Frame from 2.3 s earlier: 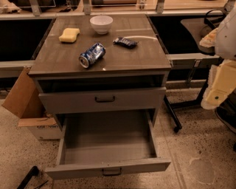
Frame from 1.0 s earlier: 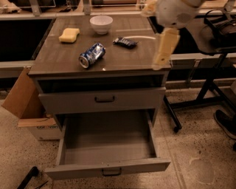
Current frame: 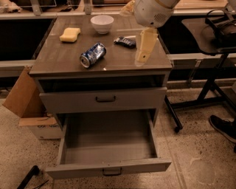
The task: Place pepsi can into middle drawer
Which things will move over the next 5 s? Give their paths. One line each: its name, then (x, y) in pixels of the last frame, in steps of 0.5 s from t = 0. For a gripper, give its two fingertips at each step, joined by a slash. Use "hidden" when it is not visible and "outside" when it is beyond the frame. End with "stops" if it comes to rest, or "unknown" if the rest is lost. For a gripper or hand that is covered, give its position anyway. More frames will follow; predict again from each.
blue pepsi can: (92, 55) (92, 55) (92, 55) (92, 55) (92, 55) (92, 55) (92, 55) (94, 58) (94, 59) (93, 58) (90, 65)
robot gripper with yellow fingers: (139, 65)/(120, 14) (124, 64)/(103, 17) (113, 66)/(90, 23) (106, 69)/(83, 29) (103, 70)/(79, 35) (103, 72)/(81, 38) (103, 73)/(82, 41) (99, 70)/(86, 50) (96, 68)/(88, 53) (95, 67)/(86, 52) (91, 75)/(83, 59)

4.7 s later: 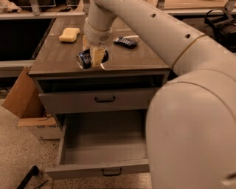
blue pepsi can: (93, 58) (88, 69) (84, 81) (85, 85) (84, 97) (83, 116) (80, 134) (83, 135) (88, 135) (91, 137) (94, 138)
robot gripper with yellow fingers: (95, 66)/(86, 52) (89, 79)/(81, 63) (83, 91)/(77, 73) (84, 95)/(78, 77) (83, 108)/(79, 90) (81, 126)/(78, 109) (77, 143)/(76, 127) (79, 144)/(80, 128) (84, 144)/(87, 129) (87, 144)/(91, 131) (89, 144)/(93, 131)

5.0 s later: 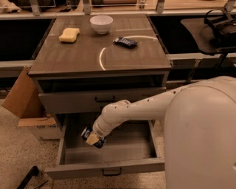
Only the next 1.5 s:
blue pepsi can: (94, 138) (94, 138) (96, 138) (87, 139)
robot gripper with yellow fingers: (89, 144)/(93, 131) (89, 144)/(94, 132) (91, 144)/(96, 132) (87, 149)/(95, 124)

